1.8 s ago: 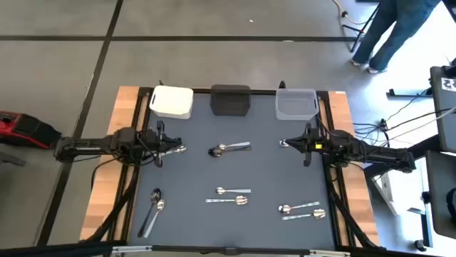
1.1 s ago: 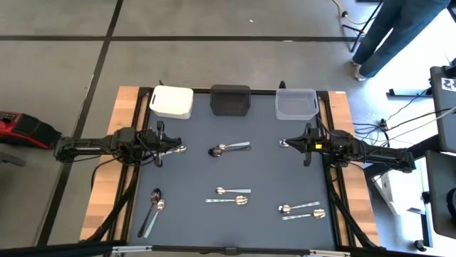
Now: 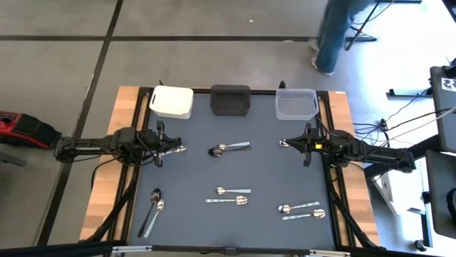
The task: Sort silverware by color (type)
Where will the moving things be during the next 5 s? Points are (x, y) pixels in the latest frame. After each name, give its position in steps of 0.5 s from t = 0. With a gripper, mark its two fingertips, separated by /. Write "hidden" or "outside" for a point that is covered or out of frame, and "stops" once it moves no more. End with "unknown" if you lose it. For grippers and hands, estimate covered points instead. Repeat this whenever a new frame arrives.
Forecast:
large silver spoon: (296, 142) (296, 142) (296, 142) (296, 142) (296, 142) (296, 142) (296, 142) (298, 144) (296, 130) (297, 110) (298, 103)
robot's left gripper: (181, 143)/(181, 144) (181, 143)/(181, 144) (181, 142)/(181, 143) (169, 129)/(169, 130) (163, 126)/(163, 126) (162, 126)/(162, 126) (162, 131)/(162, 131) stops
robot's right gripper: (286, 142)/(286, 142) (286, 141)/(286, 141) (287, 135)/(287, 135) (290, 121)/(290, 121) (287, 128)/(287, 127) (291, 143)/(293, 141) (292, 144)/(296, 139) (293, 144)/(294, 143) (290, 130)/(290, 129) (293, 101)/(293, 101) (295, 97)/(295, 97)

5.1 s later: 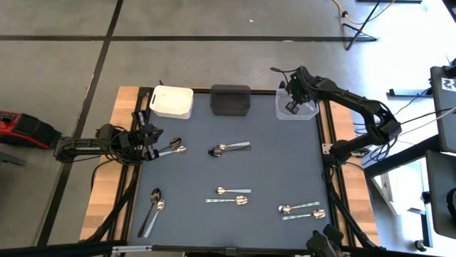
small silver spoon: (233, 146) (233, 146) (233, 146) (233, 146) (233, 146) (233, 145) (234, 143) (230, 115) (234, 96) (233, 102) (231, 103)
robot's right gripper: (296, 97)/(296, 97) (295, 99)/(297, 97) (273, 100)/(276, 96) (239, 135)/(240, 130) (233, 148)/(233, 142) (234, 146)/(235, 144) (235, 143)/(235, 142) (230, 113)/(230, 112) (235, 97)/(236, 96) (236, 99)/(237, 98) (234, 104)/(236, 98)

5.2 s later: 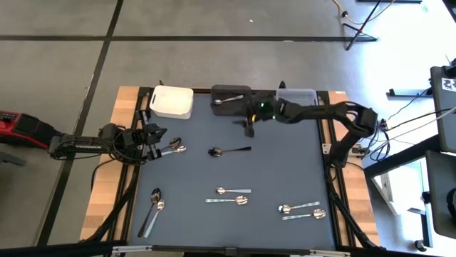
black spoon: (228, 151) (228, 151) (228, 151) (228, 148) (228, 134) (233, 127) (235, 130) (237, 132) (236, 131) (225, 125) (186, 107)
robot's left gripper: (166, 130)/(166, 130) (165, 130)/(165, 130) (165, 130)/(165, 130) (166, 130)/(166, 130) (171, 117)/(174, 124) (191, 119)/(193, 128) (221, 126)/(222, 135) (236, 127)/(237, 136) (236, 133)/(236, 133) (225, 121)/(225, 122) (190, 96)/(190, 96)
robot's right gripper: (232, 123)/(232, 116) (230, 151)/(229, 144) (229, 153)/(229, 149) (230, 151)/(230, 151) (229, 132)/(229, 132) (234, 126)/(234, 126) (238, 130)/(238, 130) (236, 131)/(236, 131) (236, 131)/(236, 131) (245, 127)/(247, 119) (248, 129)/(250, 121)

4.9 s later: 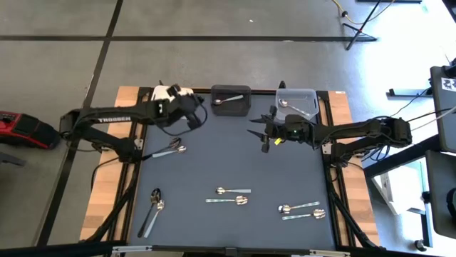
black spoon: (188, 107) (177, 104) (177, 103) hidden (177, 103) stops
small silver spoon: (170, 152) (170, 152) (170, 152) (170, 152) (170, 152) (170, 152) (171, 154) (172, 156) hidden hidden (224, 109)
robot's left gripper: (194, 99)/(195, 100) (178, 94)/(179, 95) (176, 94)/(178, 97) (184, 103)/(187, 108) (174, 142)/(176, 147) (166, 152)/(167, 156) (169, 154)/(171, 158) (178, 154)/(178, 154) (207, 127)/(207, 129) (230, 98)/(231, 100) (226, 95)/(227, 98)

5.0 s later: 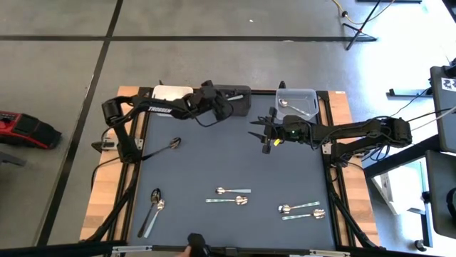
small silver spoon: (233, 191) (233, 191) (233, 191) (233, 191) (233, 191) (232, 190) (229, 182) (230, 161) (235, 118) (235, 101) (232, 105)
robot's left gripper: (226, 95)/(227, 98) (226, 112)/(227, 118) (230, 150)/(231, 156) (223, 189)/(222, 196) (219, 197)/(218, 203) (217, 202)/(216, 208) (217, 201)/(216, 207) (214, 194)/(213, 200) (216, 172)/(216, 178) (218, 165)/(218, 171) (219, 166)/(219, 172)
robot's right gripper: (249, 131)/(251, 123) (249, 135)/(250, 127) (247, 163)/(245, 155) (246, 183)/(243, 174) (244, 193)/(243, 185) (234, 191)/(233, 183) (232, 184)/(232, 183) (234, 158)/(234, 157) (238, 115)/(238, 114) (238, 96)/(239, 95) (235, 104)/(238, 97)

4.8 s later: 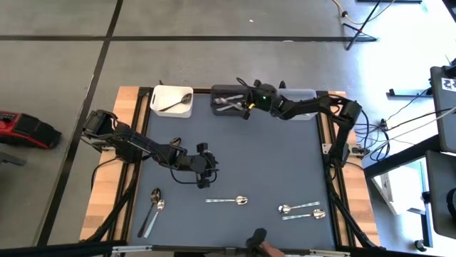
large silver spoon: (228, 201) (228, 201) (228, 201) (228, 201) (226, 201) (227, 199) (241, 180) (260, 150) (276, 131) (291, 112) (295, 107)
robot's left gripper: (218, 164)/(219, 170) (219, 173)/(218, 179) (219, 191)/(219, 197) (215, 195)/(216, 201) (212, 199)/(213, 206) (213, 198)/(213, 205) (214, 198)/(214, 204) (221, 191)/(220, 198) (224, 184)/(223, 191) (225, 178)/(224, 184) (218, 165)/(218, 171)
robot's right gripper: (235, 98)/(238, 93) (234, 130)/(234, 122) (234, 177)/(232, 170) (232, 203)/(230, 195) (227, 205)/(225, 197) (226, 201)/(225, 198) (236, 186)/(236, 185) (265, 134)/(265, 134) (288, 104)/(288, 104) (296, 102)/(297, 101) (278, 107)/(282, 102)

